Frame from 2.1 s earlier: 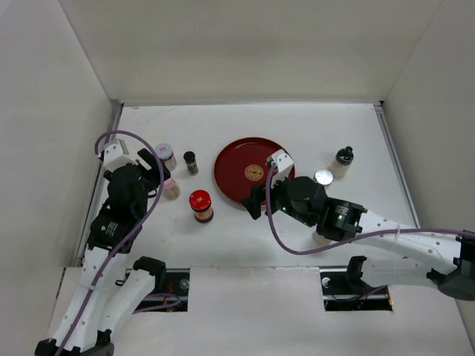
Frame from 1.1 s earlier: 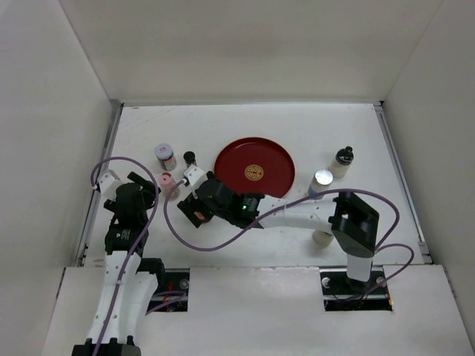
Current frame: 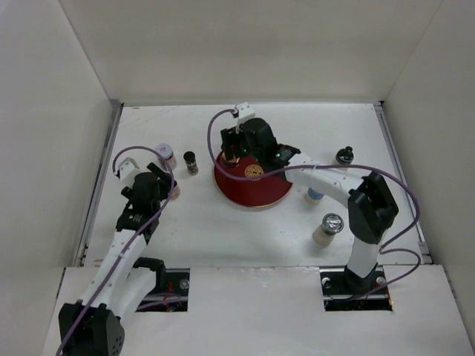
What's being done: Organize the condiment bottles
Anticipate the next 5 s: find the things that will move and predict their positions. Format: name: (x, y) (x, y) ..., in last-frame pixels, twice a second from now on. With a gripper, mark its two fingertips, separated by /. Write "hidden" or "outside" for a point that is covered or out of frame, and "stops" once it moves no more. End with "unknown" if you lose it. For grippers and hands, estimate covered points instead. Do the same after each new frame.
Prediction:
red-lidded sauce jar: (229, 151) (238, 148) (247, 145) stops
pink-capped spice bottle: (169, 186) (169, 186) (169, 186) hidden hidden (229, 155) hidden (229, 156) stops
robot's left gripper: (151, 190)/(167, 176) (152, 192)/(170, 178) (154, 187)/(172, 175) (159, 181)/(170, 174) (197, 149)/(211, 144) (221, 151)/(234, 149) (221, 149)/(238, 147) (181, 147)/(201, 139) (178, 160)/(196, 153) (182, 158)/(192, 154) (204, 160)/(215, 157)
robot's right gripper: (222, 147)/(238, 140) (240, 140)/(256, 135) (239, 135)/(260, 129) (246, 146)/(270, 139) (279, 167)/(287, 166) (280, 166)/(294, 165) (279, 165)/(296, 164) (278, 165)/(296, 164) (274, 168)/(294, 167) stops

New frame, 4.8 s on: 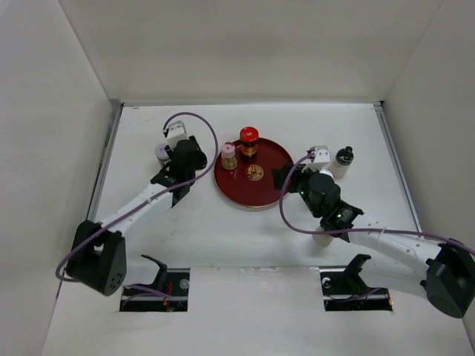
short white-lidded jar: (165, 156) (165, 156) (165, 156) (165, 156) (165, 156) hidden hidden (220, 174) (225, 176) (229, 178) (229, 178)
robot's left gripper: (188, 156)/(199, 153) (229, 166)/(240, 165) (238, 160)/(249, 160) (232, 157)/(253, 157) (164, 141)/(185, 129) (153, 155)/(171, 144) (156, 154)/(170, 145) (192, 155)/(209, 149) (218, 166)/(235, 165) (219, 170)/(239, 170) (198, 159)/(222, 154)
robot's right gripper: (273, 169)/(293, 167) (274, 166)/(295, 165) (284, 162)/(304, 163) (284, 162)/(304, 163) (283, 163)/(304, 164) (278, 167)/(299, 168) (277, 167)/(299, 168) (282, 167)/(296, 167) (285, 165)/(300, 166) (305, 161)/(330, 167) (313, 173)/(339, 180)

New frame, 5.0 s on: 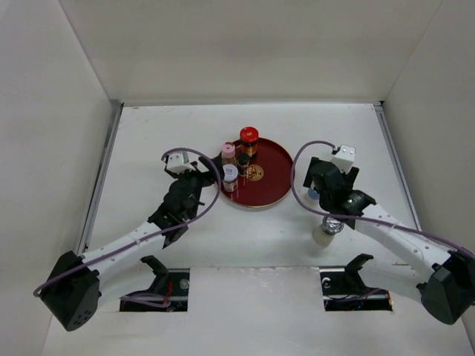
silver-capped bottle with blue label: (319, 187) (311, 178) (276, 142) (273, 143) stops
white bottle with black cap: hidden (341, 162) (341, 162) (341, 162) (341, 162) (341, 162) (325, 157) (278, 163) (263, 166) stops
robot's left gripper: (195, 161)/(219, 156) (180, 174)/(200, 164) stops
robot's right gripper: (313, 174)/(338, 180) (311, 167)/(330, 170) (267, 135)/(284, 135) (265, 136)/(284, 136) (301, 122)/(323, 127) (335, 149)/(356, 158) (330, 151)/(346, 156) (268, 157)/(284, 157) (254, 155)/(277, 154) (319, 176)/(346, 187) (323, 219)/(350, 228)

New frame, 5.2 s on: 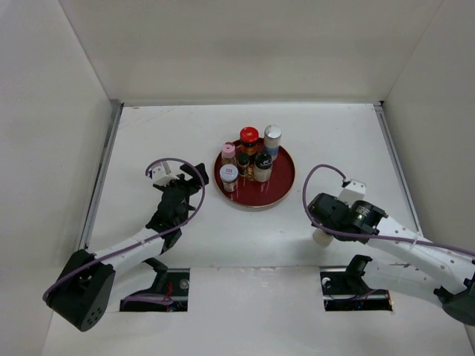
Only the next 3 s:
white shaker with clear gray lid: (327, 230) (311, 204) (291, 168) (282, 159) stops
robot's left gripper: (182, 173)/(202, 163) (181, 174)/(202, 163) (178, 177)/(200, 165) (177, 180)/(198, 166) (177, 181)/(198, 166) (178, 179)/(199, 165) (183, 174)/(207, 162)
robot's right gripper: (321, 220)/(345, 227) (312, 202)/(332, 207) (284, 155)/(303, 157) (275, 151)/(293, 152) (274, 149)/(294, 150) (288, 135)/(312, 140) (336, 157)/(342, 161)

